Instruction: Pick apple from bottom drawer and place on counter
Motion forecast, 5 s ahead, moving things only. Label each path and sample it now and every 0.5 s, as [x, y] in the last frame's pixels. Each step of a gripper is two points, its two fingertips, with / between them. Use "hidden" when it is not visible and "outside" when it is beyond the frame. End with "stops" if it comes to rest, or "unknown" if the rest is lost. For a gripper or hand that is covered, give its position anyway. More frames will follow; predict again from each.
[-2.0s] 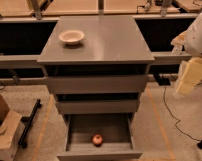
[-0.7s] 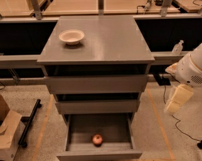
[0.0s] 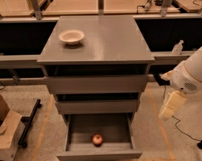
robot gripper with beige fingers: [162, 119]/[162, 77] [146, 126]/[148, 90] [130, 129]/[135, 99] [128, 130]/[134, 101] [121, 130]/[128, 102] [112, 129]/[122, 102] [109, 128]/[119, 103] [108, 132]/[118, 107] [106, 137]/[116, 113] [104, 140]/[115, 118] [102, 140]/[114, 120]

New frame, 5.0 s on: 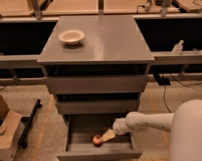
red apple: [98, 140] [98, 140] [98, 140] [98, 140] [98, 140] [98, 140] [98, 140] [98, 139] [100, 137] [104, 132] [110, 126]
robot gripper with beige fingers: [102, 140]/[114, 120] [100, 141]/[113, 122] [98, 142]/[111, 125] [95, 142]/[106, 129] [91, 142]/[100, 132] [90, 143]/[98, 134] [91, 142]/[94, 136] [92, 142]/[94, 137] [94, 141]/[96, 136] [99, 136]/[100, 131] [104, 131]/[105, 125]

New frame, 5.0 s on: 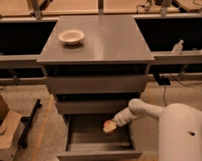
red apple: [110, 126] [115, 124] [120, 118] [120, 118] [120, 116] [118, 103] [117, 98] [118, 91] [120, 73] [121, 59] [119, 54]
robot gripper with beige fingers: [104, 131]/[105, 125] [111, 129]/[112, 123] [115, 124]/[116, 117] [115, 124]/[116, 117] [114, 124]/[115, 116] [113, 112]/[114, 104] [112, 108]/[113, 99] [113, 101]/[114, 92] [115, 84]/[116, 74] [116, 70]/[117, 61] [114, 64]/[115, 55]

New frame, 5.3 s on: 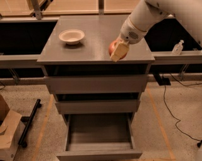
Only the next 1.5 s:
red apple: [118, 50] [117, 46] [116, 42] [115, 39]
robot gripper with beige fingers: [113, 60]/[114, 51] [111, 55]/[113, 46] [110, 50]/[111, 42] [109, 46]/[110, 39]

